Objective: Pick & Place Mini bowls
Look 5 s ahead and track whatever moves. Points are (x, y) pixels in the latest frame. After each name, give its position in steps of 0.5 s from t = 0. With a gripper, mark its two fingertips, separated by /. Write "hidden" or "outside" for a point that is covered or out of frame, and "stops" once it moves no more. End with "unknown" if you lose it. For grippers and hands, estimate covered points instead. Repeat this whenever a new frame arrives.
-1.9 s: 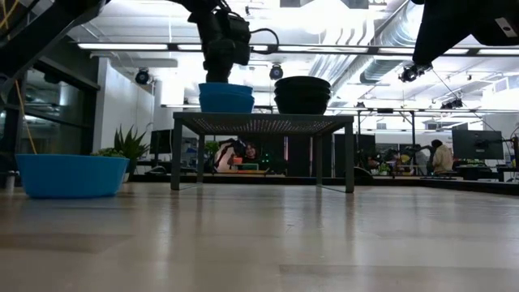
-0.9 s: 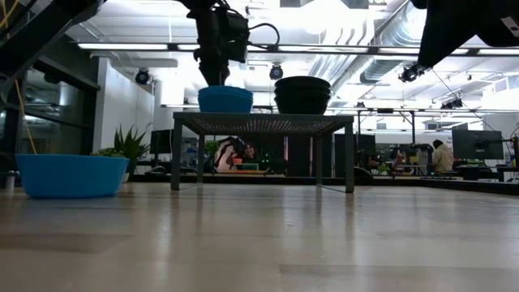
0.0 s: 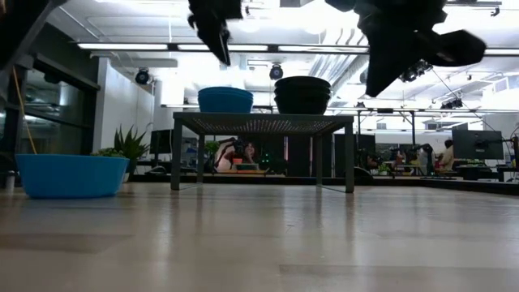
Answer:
blue bowl: (71, 176) (71, 176) (71, 176) (71, 176) (71, 176) (71, 176) (71, 176) (71, 176) (71, 176) (69, 148) (111, 104)
robot's left gripper: (228, 67)/(224, 65) (212, 20)/(205, 12) (223, 7)/outside (210, 22)/(200, 3) (113, 78)/(111, 66) (60, 135)/(60, 130) (63, 156)/(69, 150) (62, 177)/(67, 174) (62, 176)/(64, 176) (58, 166)/(58, 166) (112, 93)/(112, 93)
robot's right gripper: (372, 95)/(373, 95) (365, 79)/(365, 79) (411, 54)/(411, 54) (444, 37)/(444, 37) (441, 37)/(441, 37) (437, 38)/(437, 38) (436, 45)/(436, 45) stops

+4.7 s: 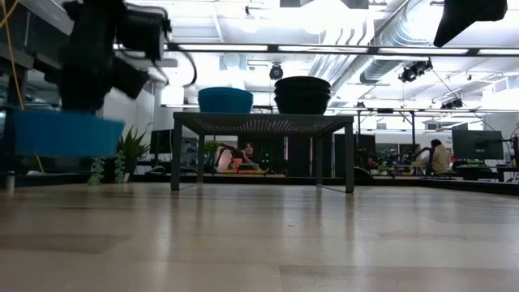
blue bowl: (67, 134) (140, 84) (191, 57) (208, 67) (223, 74) (223, 79) (224, 88) (224, 92) stops
robot's left gripper: (71, 140)/(71, 140) (141, 71)/(141, 71) (192, 65)/(192, 65) (219, 74)/(219, 74) (214, 79)/(214, 79) (213, 85)/(213, 85) (215, 90)/(215, 90) (215, 93)/(217, 92) (215, 81)/(218, 77) (237, 57)/(236, 56) (237, 69)/(237, 69)

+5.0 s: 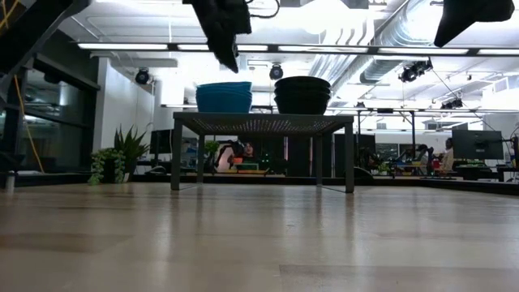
robot's left gripper: (237, 69)/(237, 69) (232, 85)/(232, 85) (227, 87)/(227, 87) (226, 89)/(226, 89) (216, 68)/(216, 68) (211, 22)/(211, 22) outside (153, 5)/(153, 5) (51, 54)/(51, 54) outside outside
robot's right gripper: (438, 47)/(438, 47) (438, 46)/(438, 46) (439, 46)/(439, 46) (440, 46)/(440, 46) (442, 46)/(442, 46) (444, 46)/(444, 46) (445, 46)/(445, 46) (453, 39)/(453, 39) (450, 35)/(450, 35) (453, 34)/(454, 36) (453, 32)/(455, 37)

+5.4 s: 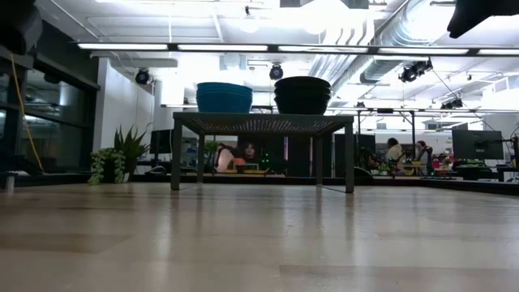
black bowl with floral interior: hidden hidden hidden hidden hidden (201, 131) (230, 141) (258, 152) (284, 155) (295, 129) (305, 107)
robot's left gripper: outside outside outside outside (75, 146)/(76, 146) (191, 135)/(191, 134) (224, 158)/(224, 158) (254, 156)/(254, 155) (272, 143)/(272, 143) (296, 102)/(296, 102) (295, 95)/(295, 95)
robot's right gripper: (451, 32)/(453, 37) (450, 32)/(452, 37) (450, 32)/(452, 36) (451, 32)/(453, 37) (429, 24)/(432, 30) (413, 57)/(419, 63) (356, 68)/(366, 76) (336, 71)/(347, 80) (328, 81)/(359, 105) (331, 92)/(361, 114) (342, 99)/(358, 112)

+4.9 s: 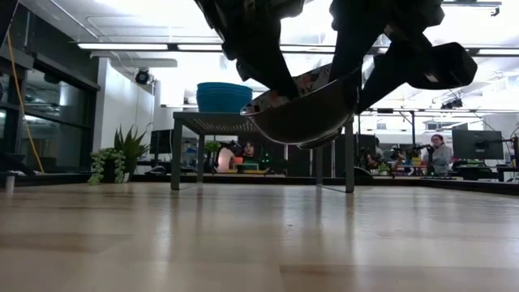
black bowl with floral interior: (304, 109) (309, 99) (314, 90) (359, 66) (414, 37) (428, 37) (443, 37) (424, 36) (382, 35) (339, 33) (316, 34)
robot's left gripper: (294, 96)/(294, 96) (296, 92)/(296, 91) (294, 89)/(290, 82) (236, 67)/(223, 66) (212, 66)/(197, 65) (186, 74)/(175, 67) (171, 38)/(163, 25) (151, 49)/(139, 37) (139, 63)/(124, 53) (136, 59)/(121, 48) (136, 58)/(119, 46)
robot's right gripper: (338, 96)/(360, 114) (353, 111)/(359, 115) (359, 110)/(359, 111) (400, 110)/(401, 110) (430, 58)/(431, 58) (461, 44)/(462, 44) (466, 46)/(466, 46) (446, 51)/(447, 51) (408, 52)/(408, 53) (349, 51)/(350, 51) (329, 46)/(330, 46)

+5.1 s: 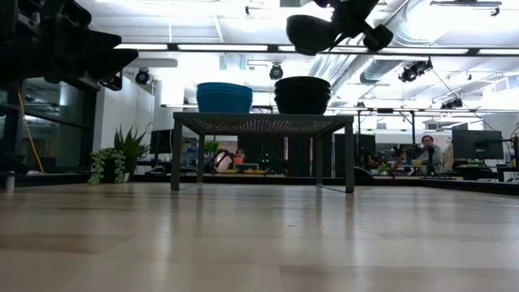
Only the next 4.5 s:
black bowl with floral interior: (312, 35) (301, 51) (300, 67) (299, 75) (300, 81) (302, 88) stops
robot's left gripper: (136, 58)/(119, 46) (135, 80)/(120, 69) (135, 80)/(120, 69) (135, 81)/(120, 70) (134, 85)/(118, 74) (134, 85)/(118, 74) (134, 85)/(118, 74) stops
robot's right gripper: (327, 48)/(328, 48) (320, 62)/(320, 62) (319, 76)/(320, 76) (320, 84)/(321, 84) (316, 83)/(320, 85) (318, 73)/(327, 77) (332, 53)/(340, 57) (339, 42)/(339, 42) (321, 61)/(321, 61) (314, 83)/(314, 83)

